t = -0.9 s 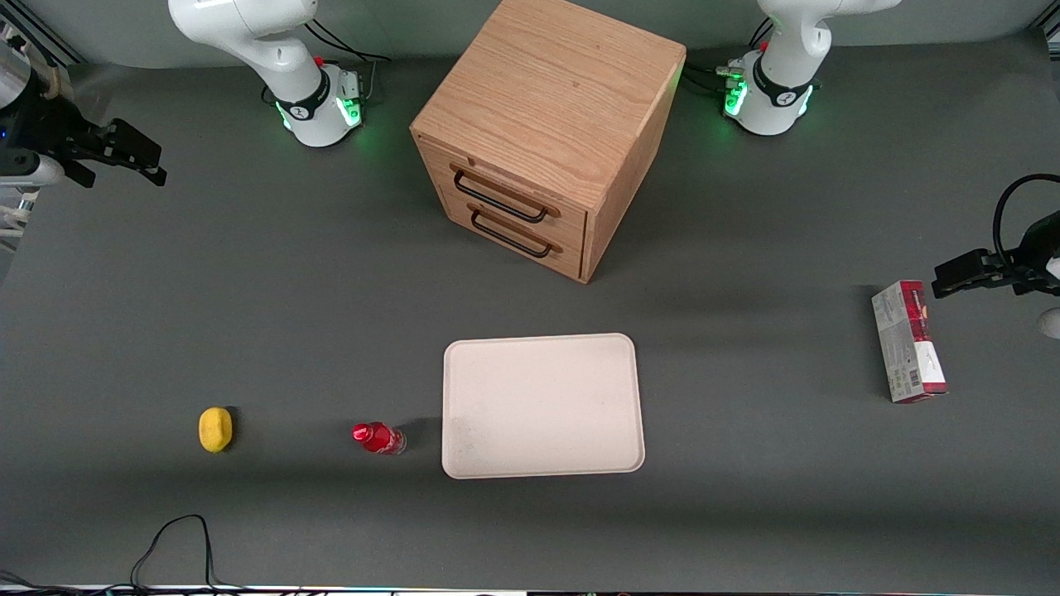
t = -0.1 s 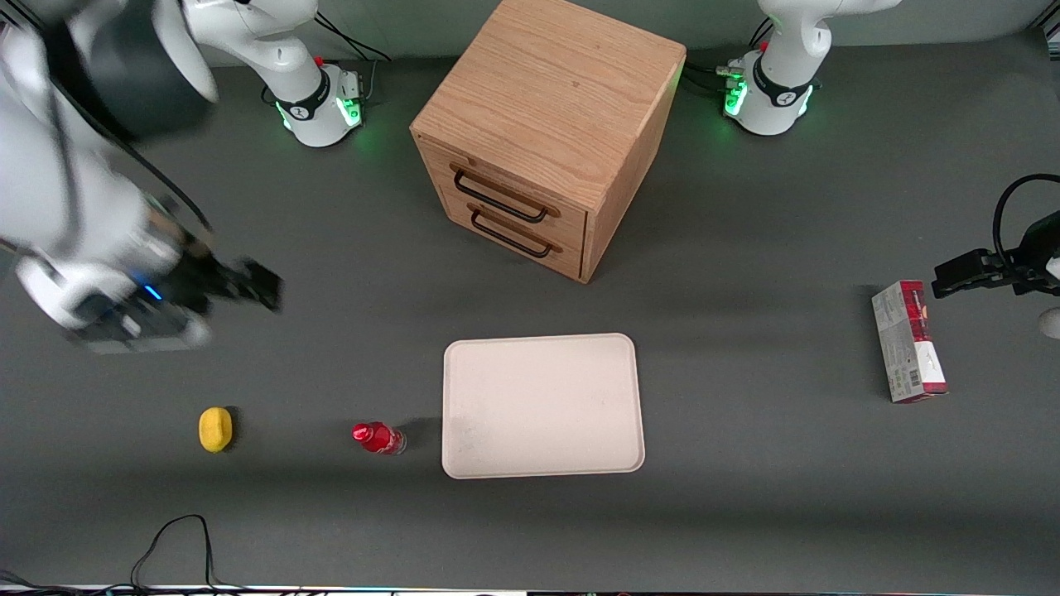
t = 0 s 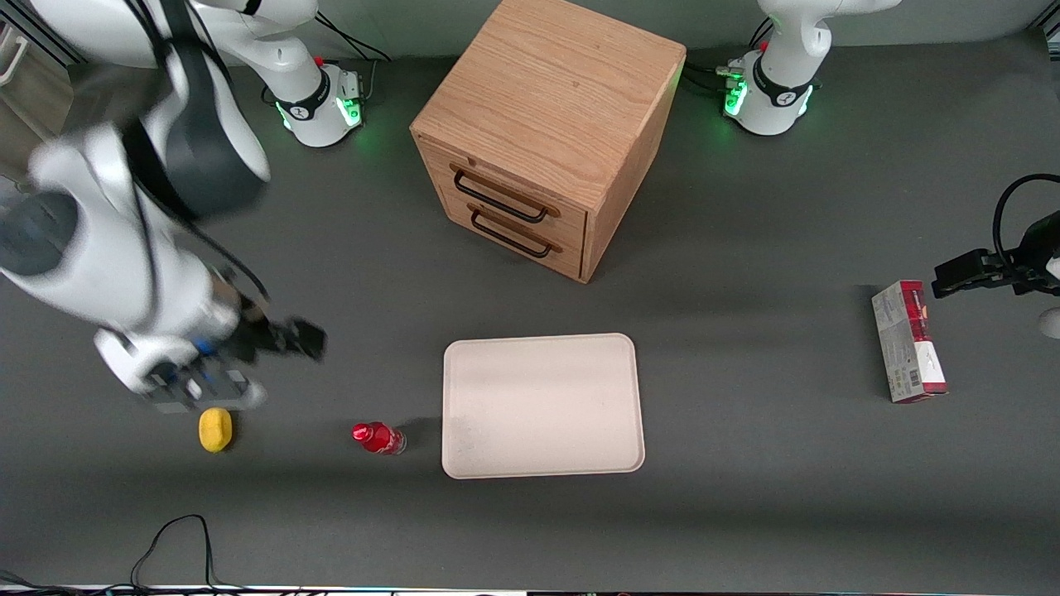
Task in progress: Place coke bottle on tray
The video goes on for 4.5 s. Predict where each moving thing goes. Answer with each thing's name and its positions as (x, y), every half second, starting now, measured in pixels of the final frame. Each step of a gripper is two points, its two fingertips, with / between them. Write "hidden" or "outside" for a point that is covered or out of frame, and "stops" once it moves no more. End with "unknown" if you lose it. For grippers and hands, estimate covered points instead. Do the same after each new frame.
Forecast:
red coke bottle: (379, 437) (379, 437) (379, 437) (379, 437) (375, 436) (429, 424) (453, 438) (465, 430) stops
gripper: (258, 358)/(318, 355) (328, 442)/(378, 442) (342, 442)/(381, 442) (355, 439)/(372, 439) (346, 434)/(364, 434) (397, 419)/(416, 417) (430, 434)/(448, 431) (426, 429)/(460, 426) (344, 381)/(404, 380) (179, 267)/(238, 272)

